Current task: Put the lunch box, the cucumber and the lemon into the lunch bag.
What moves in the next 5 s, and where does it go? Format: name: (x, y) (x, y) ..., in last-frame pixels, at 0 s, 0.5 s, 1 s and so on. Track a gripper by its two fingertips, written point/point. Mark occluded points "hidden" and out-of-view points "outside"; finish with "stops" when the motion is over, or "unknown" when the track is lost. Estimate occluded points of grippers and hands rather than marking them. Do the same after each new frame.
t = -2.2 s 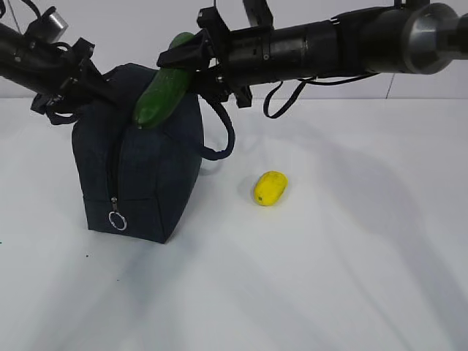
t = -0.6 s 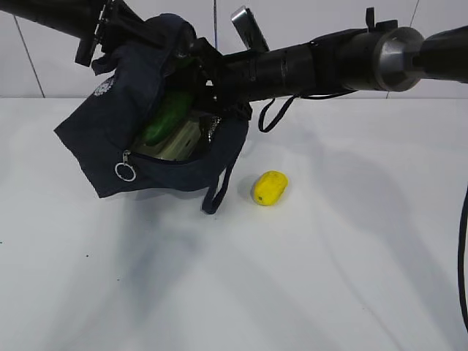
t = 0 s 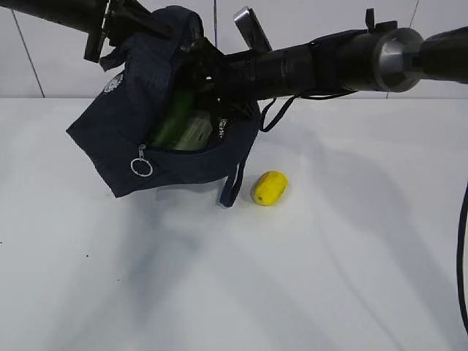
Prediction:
navy lunch bag: (162, 113) (165, 112) (153, 108) (179, 96) (180, 129) (129, 136) (121, 138) stops
pale green lunch box: (181, 137) (182, 135) (169, 132) (195, 114) (195, 144) hidden hidden hidden hidden hidden hidden
robot's left gripper: (171, 35)/(171, 35) (170, 32)/(170, 32) (158, 29)/(158, 29) (169, 5)/(169, 5) (175, 55)/(175, 55) (106, 85)/(106, 85) (89, 102)/(89, 102) stops
robot's right gripper: (167, 82)/(185, 102) (167, 73)/(187, 101) (217, 66)/(227, 93) (277, 113)/(302, 124) (294, 128)/(326, 133) (281, 167)/(313, 173) (264, 162)/(293, 173) (257, 176)/(285, 187) (255, 177)/(283, 188) (259, 182)/(287, 192) (260, 186)/(284, 195)

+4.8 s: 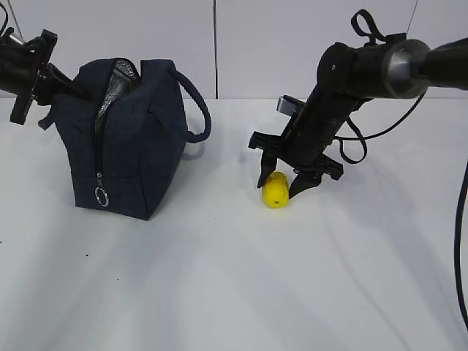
navy lunch bag: (121, 137) (121, 138) (127, 138) (140, 131) (162, 125) (184, 119) (204, 115) (196, 121) (186, 126) (172, 128) (159, 131)
yellow lemon: (276, 190) (275, 189) (264, 147) (240, 42) (236, 65) (232, 88) (226, 110) (203, 120) (183, 127) (167, 127) (153, 127)
pale green lunch box: hidden hidden hidden hidden hidden hidden (214, 135) (208, 139) (204, 143) hidden hidden
robot's left gripper: (90, 99)/(90, 99) (90, 99)/(90, 99) (103, 100)/(103, 100) (126, 75)/(126, 75) (174, 50)/(174, 50) (206, 34)/(206, 34) (206, 34)/(206, 34) (202, 35)/(202, 35) (167, 68)/(167, 68) (136, 100)/(136, 100) (135, 100)/(135, 100)
robot's right gripper: (260, 185)/(286, 195) (262, 187)/(282, 194) (252, 147)/(273, 155) (224, 21)/(244, 35) (223, 23)/(243, 37) (223, 61)/(243, 71) (221, 60)/(252, 75) (221, 61)/(252, 77) (231, 64)/(262, 77) (205, 98)/(232, 118) (200, 106)/(226, 127)

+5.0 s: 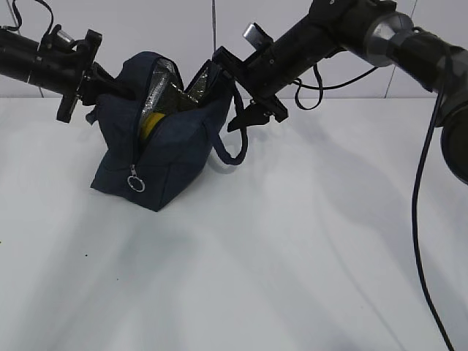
navy lunch bag: (159, 130) (163, 135) (168, 139) (195, 139) (230, 137) (254, 140) (259, 150) (261, 148) (259, 145) stops
yellow lemon: (153, 127) hidden hidden hidden hidden hidden (257, 145) (259, 143) hidden hidden hidden
pale green lunch box: hidden hidden (192, 133) (215, 133) (246, 132) (266, 135) (269, 142) (271, 141) hidden hidden hidden
robot's left gripper: (135, 100)/(135, 100) (134, 104)/(134, 104) (160, 117)/(160, 117) (202, 94)/(202, 94) (228, 97)/(228, 97) (253, 103)/(254, 103) (248, 118)/(248, 118) (243, 126)/(253, 102) (203, 76)/(207, 45) (167, 19)/outside (59, 33)/(78, 28)
robot's right gripper: (200, 106)/(226, 127) (206, 110)/(220, 122) (217, 117)/(218, 118) (252, 78)/(253, 79) (277, 111)/(278, 111) (291, 96)/(292, 96) (297, 116)/(298, 116) (287, 116)/(311, 116) (288, 98)/(317, 98) (292, 54)/(321, 53) (285, 16)/(316, 14)

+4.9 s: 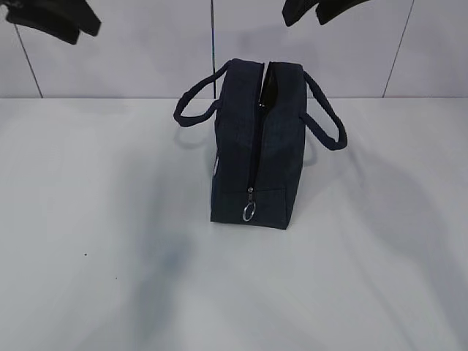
robot's left gripper: (80, 37)/(97, 30) (7, 12)/(28, 10) outside outside outside outside outside outside outside outside outside
robot's right gripper: (287, 19)/(317, 19) (313, 24)/(348, 18) (350, 86)/(386, 77) (325, 152)/(355, 143) (271, 200)/(295, 187) (247, 223)/(269, 212) (237, 232)/(259, 222) (236, 227)/(257, 218) (233, 228)/(253, 220) (243, 225)/(264, 219) (239, 225)/(260, 219)

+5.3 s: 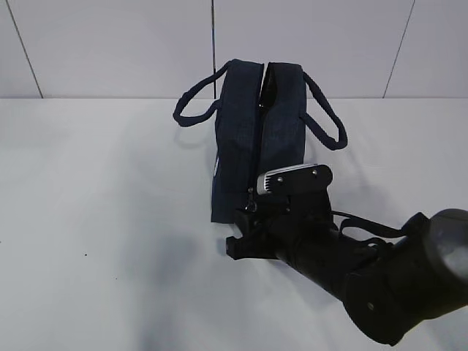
robot's right gripper: (236, 220)/(257, 214) (234, 221)/(255, 215) (233, 223)/(254, 217) (235, 217)/(255, 213) (239, 214)/(255, 210) (240, 213)/(253, 211) (242, 211)/(251, 209) (245, 210)/(249, 210) (245, 212)/(246, 212) (244, 204)/(245, 203) (242, 186)/(244, 186)

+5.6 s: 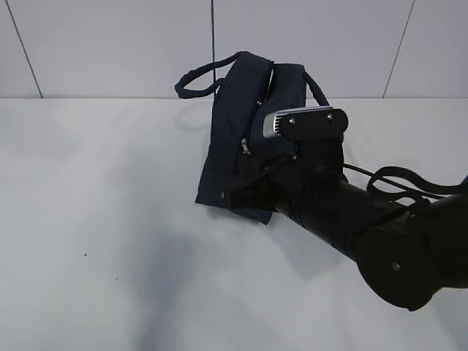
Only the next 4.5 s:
navy lunch bag: (253, 137) (248, 139) (242, 142) (239, 148) (230, 148) (227, 149) (225, 149) (226, 149) stops
robot's left gripper: outside outside outside (34, 174)/(51, 177) (94, 185)/(114, 194) (136, 174)/(154, 189) (155, 166)/(173, 181) (179, 157)/(192, 167) (189, 162)/(190, 162) (189, 173)/(189, 173)
robot's right gripper: (240, 164)/(241, 164) (239, 143)/(240, 143) (231, 134)/(232, 134) (232, 157)/(233, 156) (219, 155)/(220, 154) (210, 151)/(211, 151) (208, 152)/(209, 152) (208, 153)/(209, 152) (210, 149)/(211, 149) (206, 115)/(207, 115)

